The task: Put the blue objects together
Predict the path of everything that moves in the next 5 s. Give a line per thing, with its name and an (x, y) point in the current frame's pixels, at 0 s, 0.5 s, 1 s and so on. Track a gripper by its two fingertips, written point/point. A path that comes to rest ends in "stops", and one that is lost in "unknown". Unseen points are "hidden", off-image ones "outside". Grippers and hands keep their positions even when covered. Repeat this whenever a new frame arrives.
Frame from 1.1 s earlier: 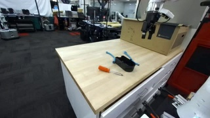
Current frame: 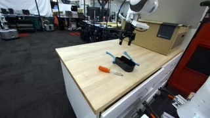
curved blue tube: (112, 57) (112, 57) (112, 57) (112, 57) (112, 56) (112, 55) (112, 54) (116, 46) (125, 45) (131, 49) (133, 52)
gripper: (129, 45)/(121, 45) (122, 49)/(115, 49) (118, 52)/(111, 53) (117, 56)/(110, 57) (116, 58)/(112, 58) (115, 58)/(114, 58) (114, 55)/(113, 55) (118, 46)/(117, 46) (128, 45)/(127, 45) (133, 48)/(133, 49) (133, 52)/(133, 52)

